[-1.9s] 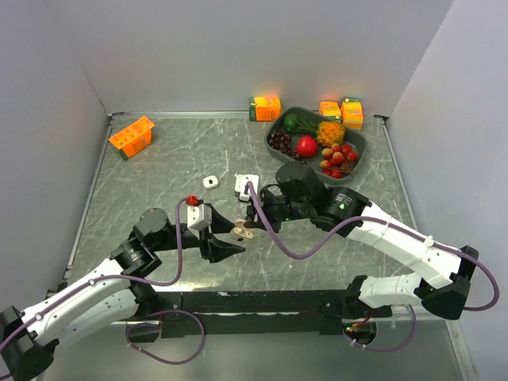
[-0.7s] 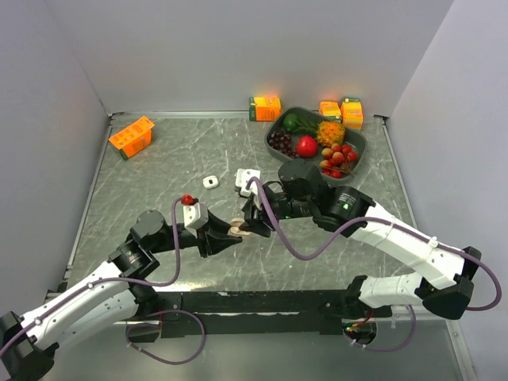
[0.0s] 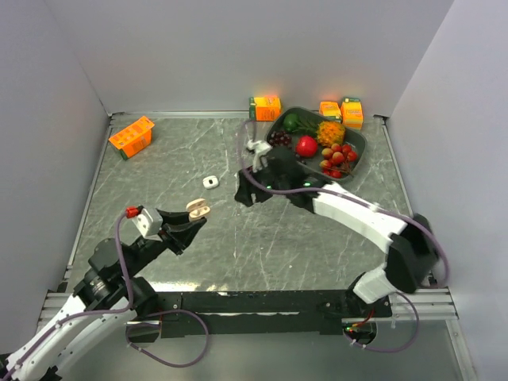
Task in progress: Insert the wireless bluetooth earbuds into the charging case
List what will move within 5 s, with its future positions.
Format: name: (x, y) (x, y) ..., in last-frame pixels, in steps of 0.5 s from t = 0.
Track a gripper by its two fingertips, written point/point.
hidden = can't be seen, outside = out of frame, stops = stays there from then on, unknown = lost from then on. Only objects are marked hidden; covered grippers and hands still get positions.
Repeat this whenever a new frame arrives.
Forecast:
beige earbud charging case: (198, 209) (184, 209) (181, 210) (179, 211) (178, 213) (178, 214) (179, 215) (179, 215) (179, 214) (183, 208) (204, 201)
robot's left gripper: (200, 212)/(206, 218) (187, 211)/(193, 217) (183, 212)/(189, 218) (181, 214)/(187, 219) (180, 215)/(186, 221) (181, 216)/(187, 222) (181, 217)/(187, 223) (181, 217)/(187, 223) (181, 217)/(187, 223) (182, 211)/(188, 217) (204, 205)/(210, 210)
robot's right gripper: (234, 198)/(248, 191) (198, 207)/(212, 202) (192, 209)/(206, 207) (188, 209)/(200, 207) (186, 211)/(198, 209) (187, 212)/(197, 211) (189, 212)/(197, 212) (191, 214)/(194, 214) (201, 216)/(204, 216) (226, 204)/(229, 204) (254, 178)/(258, 177)

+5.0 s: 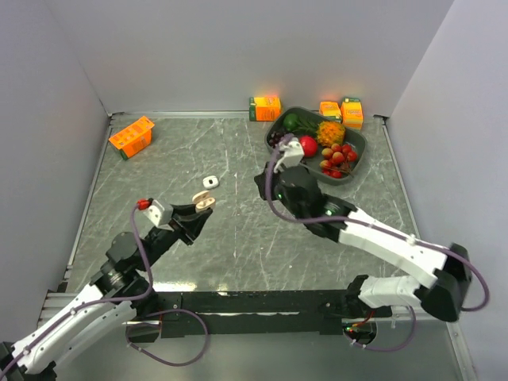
beige earbud charging case: (203, 201) (224, 191) (228, 193) (227, 194) (227, 195) (227, 195) (227, 195) (229, 197) (233, 203) (235, 208) (234, 209)
small white earbud: hidden (256, 170) (237, 185) (233, 190) (233, 191) (232, 193) (232, 196) (233, 199) (237, 205) (239, 210) (238, 211)
robot's left gripper: (206, 204)/(211, 209) (225, 195)/(230, 201) (230, 197)/(234, 203) (230, 198)/(235, 204) (230, 199)/(235, 205) (230, 199)/(235, 205) (230, 199)/(234, 205) (229, 199)/(234, 205) (236, 209)/(240, 216) stops
robot's right gripper: (256, 177)/(259, 177) (256, 171)/(259, 169) (237, 185)/(240, 182) (233, 188)/(236, 185) (233, 188)/(236, 186) (232, 191)/(235, 188) (231, 195)/(234, 192) (233, 194)/(250, 180) (231, 155)/(234, 153) (226, 189)/(228, 188) (231, 199)/(233, 197)

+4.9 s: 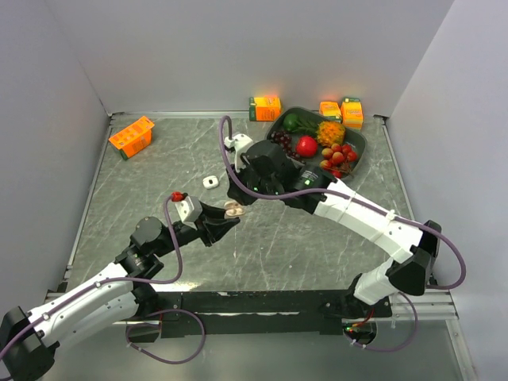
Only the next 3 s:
beige earbud charging case: (234, 209) (233, 210) (246, 188) (250, 190) (248, 193) stops
robot's left gripper: (235, 211)/(238, 218) (233, 209)/(237, 215) (244, 192)/(249, 193) (251, 197)/(256, 196) (247, 197)/(254, 196) (220, 201)/(235, 198) (175, 187)/(199, 175)
robot's right gripper: (228, 195)/(230, 194) (232, 201)/(236, 198) (263, 187)/(274, 184) (267, 198)/(278, 195) (267, 199)/(280, 196) (269, 199)/(282, 196) (272, 205)/(288, 201)

